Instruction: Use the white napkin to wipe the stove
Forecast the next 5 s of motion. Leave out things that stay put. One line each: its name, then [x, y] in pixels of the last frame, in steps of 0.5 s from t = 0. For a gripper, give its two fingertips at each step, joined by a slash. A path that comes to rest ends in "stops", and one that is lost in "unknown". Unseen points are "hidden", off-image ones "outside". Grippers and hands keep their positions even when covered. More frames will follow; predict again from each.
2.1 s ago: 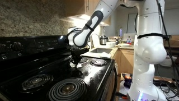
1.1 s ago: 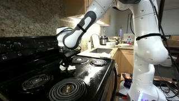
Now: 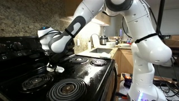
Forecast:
white napkin: [55, 69] [63, 64] [69, 62] [66, 63] [54, 66] [42, 71] [35, 73] [33, 74] [27, 77] [13, 85] [14, 86]
gripper: [56, 69]/[56, 70] [65, 64]/[65, 64] [71, 61]/[70, 61] [67, 63]/[67, 63] [55, 66]/[54, 67] [41, 71]/[40, 72] [33, 75]/[32, 75] [31, 76]/[30, 77] [27, 78]/[25, 79] [8, 89]/[6, 90] [8, 89]/[7, 90]

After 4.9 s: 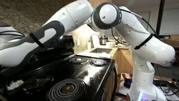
white napkin: [13, 85] [15, 88] [26, 95] [33, 94] [40, 94] [45, 92] [50, 85] [62, 76] [76, 70] [83, 67] [82, 68]
gripper: [8, 89]/[7, 90] [12, 91]/[11, 92] [23, 99]/[22, 100] outside [46, 100]/outside [46, 93]/[45, 94] [53, 83]/[52, 84] [64, 75]/[63, 76] [77, 70]/[77, 70] [87, 67]/[86, 67] [82, 69]/[81, 70]

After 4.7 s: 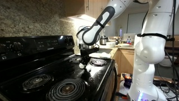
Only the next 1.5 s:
white napkin: [85, 67] [81, 68] [79, 68] [82, 71]
gripper: [86, 67]/[86, 68] [80, 70]/[80, 71] [78, 65]/[77, 67] [77, 56]/[72, 60]

